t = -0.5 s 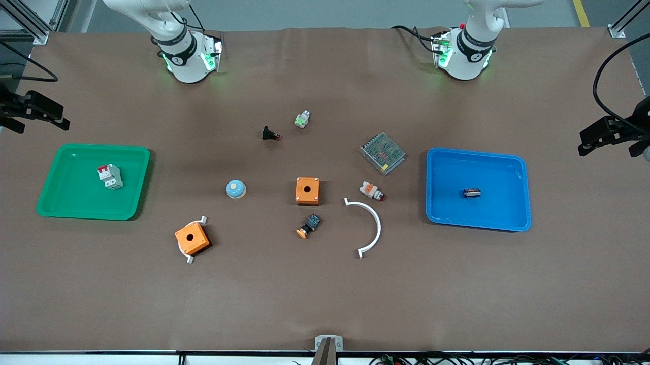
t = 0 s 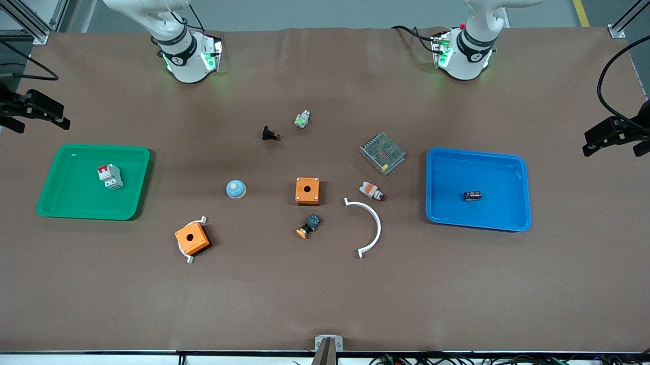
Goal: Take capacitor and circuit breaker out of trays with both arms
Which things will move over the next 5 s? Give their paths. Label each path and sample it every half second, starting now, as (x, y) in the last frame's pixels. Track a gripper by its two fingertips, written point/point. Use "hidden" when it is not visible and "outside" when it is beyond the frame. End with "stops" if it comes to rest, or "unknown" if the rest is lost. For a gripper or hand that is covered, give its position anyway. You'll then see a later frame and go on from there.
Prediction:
white and red circuit breaker: (110, 176) (110, 176) (110, 176) (110, 177) (111, 178) (113, 178) (113, 177) (110, 182) (142, 188) (186, 195) (230, 201)
black cylindrical capacitor: (472, 195) (472, 195) (472, 195) (471, 195) (469, 194) (467, 194) (469, 200) (436, 211) (401, 218) (370, 223) (339, 228)
left gripper: (70, 128)/(64, 113) (76, 141)/(72, 127) (83, 154)/(80, 142) (92, 164)/(91, 154) (106, 170)/(104, 161) (121, 176)/(118, 168) (122, 175)/(119, 166) (117, 180)/(113, 170) (150, 187)/(147, 177) (196, 193)/(192, 184) (241, 200)/(238, 192)
right gripper: (584, 154)/(585, 138) (540, 173)/(539, 159) (495, 191)/(493, 180) (467, 202)/(464, 192) (465, 200)/(462, 191) (462, 199)/(460, 191) (464, 205)/(462, 197) (432, 217)/(430, 208) (399, 224)/(395, 215) (371, 230)/(365, 221) (342, 235)/(335, 227)

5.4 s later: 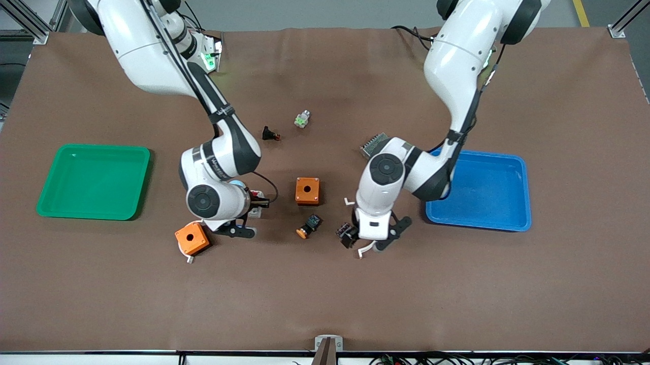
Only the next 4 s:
left gripper: (268, 206)/(264, 198) (277, 207)/(274, 199) (280, 204)/(278, 197) (212, 184)/(211, 173) (143, 163)/(145, 150) (104, 147)/(104, 132) (88, 134)/(86, 119) (73, 121)/(68, 105) (65, 114)/(59, 98)
right gripper: (349, 246)/(341, 236) (420, 247)/(415, 239) (512, 225)/(508, 216) (525, 200)/(522, 188) (538, 174)/(537, 160) (548, 163)/(547, 147) (555, 163)/(554, 147) (561, 164)/(560, 147) (565, 164)/(564, 147)

